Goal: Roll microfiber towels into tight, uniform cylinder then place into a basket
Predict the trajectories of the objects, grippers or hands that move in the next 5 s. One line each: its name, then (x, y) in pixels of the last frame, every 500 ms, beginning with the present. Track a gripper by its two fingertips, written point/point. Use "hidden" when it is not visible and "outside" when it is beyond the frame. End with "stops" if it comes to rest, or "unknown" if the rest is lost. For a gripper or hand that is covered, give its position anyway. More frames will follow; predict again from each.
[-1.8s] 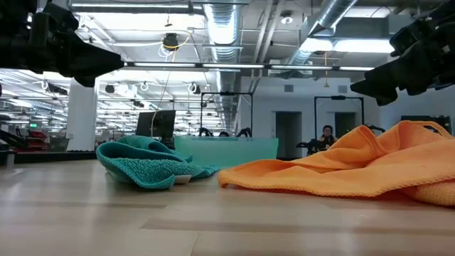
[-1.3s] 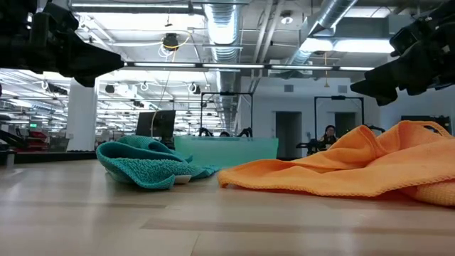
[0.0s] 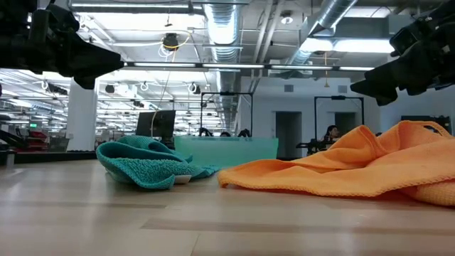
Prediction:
robot's left gripper: (123, 65)/(120, 60) (123, 65)/(120, 60) (122, 65)/(119, 59) (123, 67)/(116, 55) (122, 35)/(115, 21) (148, 37)/(144, 28) (180, 69)/(175, 65) (179, 107)/(173, 105) (185, 131)/(180, 135) (182, 136)/(179, 140) (181, 151)/(178, 160)

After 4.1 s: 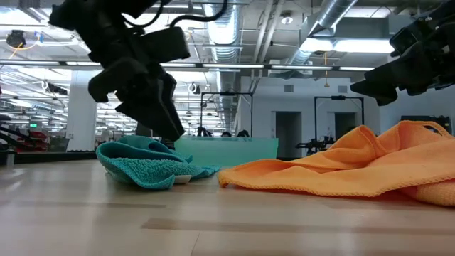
teal microfiber towel: (151, 164) (151, 164) (151, 165) (150, 161) (150, 154) (149, 144) (146, 124) (144, 104) (136, 90) (120, 83) (154, 80)
robot's left gripper: (183, 132)/(179, 137) (182, 139)/(178, 143) (179, 151)/(177, 161) (178, 151)/(177, 159) (179, 142)/(179, 142) (171, 87)/(171, 87) (163, 38)/(163, 38) (170, 16)/(170, 16) outside outside outside
robot's right gripper: (365, 75)/(350, 88) (365, 76)/(350, 88) (366, 80)/(351, 92) (366, 80)/(351, 92) (366, 80)/(351, 92) (366, 80)/(351, 92) (365, 82)/(350, 91) (357, 52)/(346, 73) outside/(350, 13) outside outside

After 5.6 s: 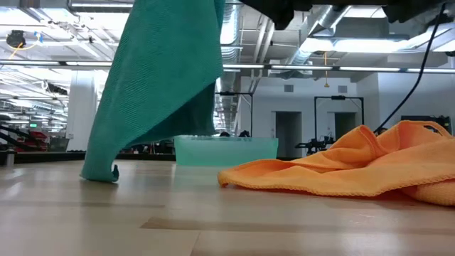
teal microfiber towel: (158, 78) (166, 77) (163, 77) (169, 68) (162, 80) (150, 76) (146, 82) (137, 83) (126, 76) (116, 92) (134, 117)
robot's left gripper: outside outside outside outside outside outside outside outside outside outside (99, 56)/(99, 56)
robot's right gripper: outside outside/(222, 15) (207, 48)/(209, 54) (209, 85)/(211, 89) (219, 88)/(219, 88) (227, 51)/(227, 51) (233, 12)/(233, 13) outside outside outside (237, 71)/(237, 71)

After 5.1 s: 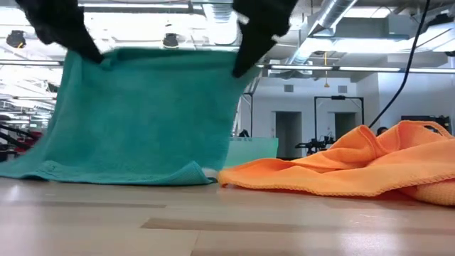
teal microfiber towel: (139, 122) (146, 137) (149, 137) (174, 155) stops
robot's left gripper: (103, 65)/(103, 65) (109, 87)/(109, 87) (109, 91)/(110, 91) (104, 95)/(101, 96) (122, 121)/(117, 129) (117, 94)/(114, 99) (124, 102)/(119, 103) (127, 132)/(121, 136) (129, 147)/(124, 155) (134, 146)/(129, 153) (136, 150)/(131, 157)
robot's right gripper: (236, 78)/(236, 78) (237, 105)/(237, 105) (238, 107)/(238, 107) (237, 110)/(237, 110) (237, 110)/(237, 110) (238, 112)/(238, 111) (237, 111)/(237, 111) stops

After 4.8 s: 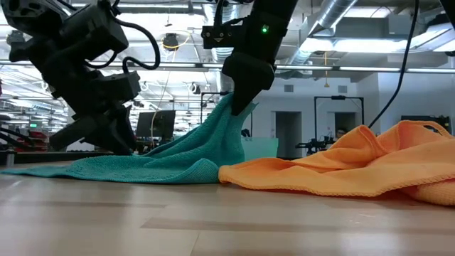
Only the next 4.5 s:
teal microfiber towel: (174, 155) (174, 155) (171, 148) (168, 141) (165, 134) (163, 135) (162, 140) (162, 148) (155, 148) (155, 145)
robot's left gripper: (137, 148)/(132, 155) (136, 157)/(130, 165) (134, 160)/(134, 160) (131, 116)/(131, 116) (109, 72)/(109, 72) (115, 71)/(115, 71) (108, 93)/(108, 93) (111, 105)/(111, 105) (84, 118)/(84, 118) (86, 114)/(86, 114)
robot's right gripper: (234, 113)/(234, 113) (234, 113)/(234, 113) (236, 113)/(236, 113) (240, 113)/(241, 112) (252, 112)/(252, 112) (246, 111)/(246, 111) (237, 111)/(237, 111) (230, 119)/(231, 119) (234, 130)/(234, 130) (241, 129)/(241, 129)

